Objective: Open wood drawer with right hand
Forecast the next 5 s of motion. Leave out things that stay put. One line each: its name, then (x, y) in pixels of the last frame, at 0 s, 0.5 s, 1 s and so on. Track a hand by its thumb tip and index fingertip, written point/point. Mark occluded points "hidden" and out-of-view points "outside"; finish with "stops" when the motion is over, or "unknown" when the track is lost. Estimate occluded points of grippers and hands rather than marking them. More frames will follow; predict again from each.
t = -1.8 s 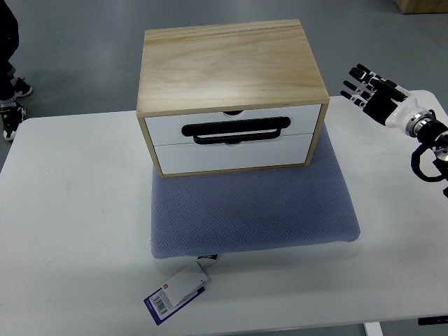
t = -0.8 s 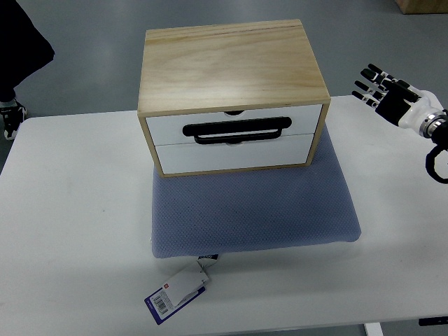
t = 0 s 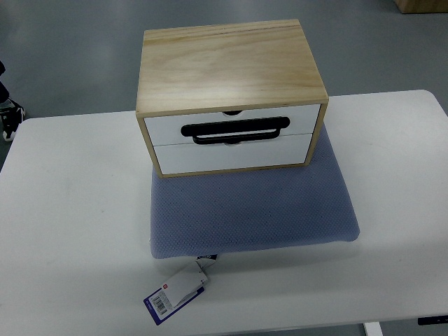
black and white robot hand: outside outside (370, 69)/(347, 2) (322, 110)/(291, 47) (276, 152)/(237, 94) (260, 163)/(221, 107) (259, 173)/(220, 121) (259, 174)/(221, 123) (258, 172)/(221, 121) (258, 169)/(223, 119) (258, 172)/(222, 123)

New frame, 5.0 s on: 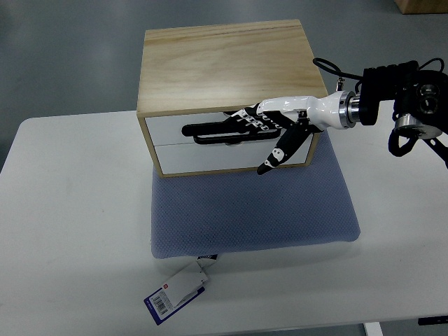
white-fronted wooden drawer with black handle: (234, 125) (233, 127) (233, 128) (232, 130) (233, 132) (234, 134) (236, 137) (237, 140) (238, 143) stops
black and white robot hand: (258, 172)/(222, 123) (255, 177)/(224, 125) (255, 182)/(225, 132) (255, 186)/(226, 139) (260, 190)/(228, 142) (263, 195)/(229, 147) (268, 203)/(233, 154) (273, 209)/(236, 159) (277, 214)/(237, 165) (280, 216)/(239, 167) (282, 218)/(240, 169)

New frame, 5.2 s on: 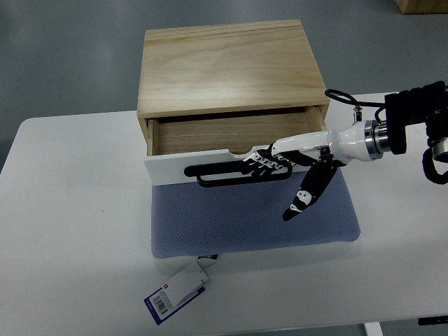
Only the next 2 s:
black and white robot hand: (283, 218)/(241, 169) (292, 181)/(245, 128) (351, 102)/(314, 53) (413, 40)/(388, 8) (402, 38)/(377, 20)

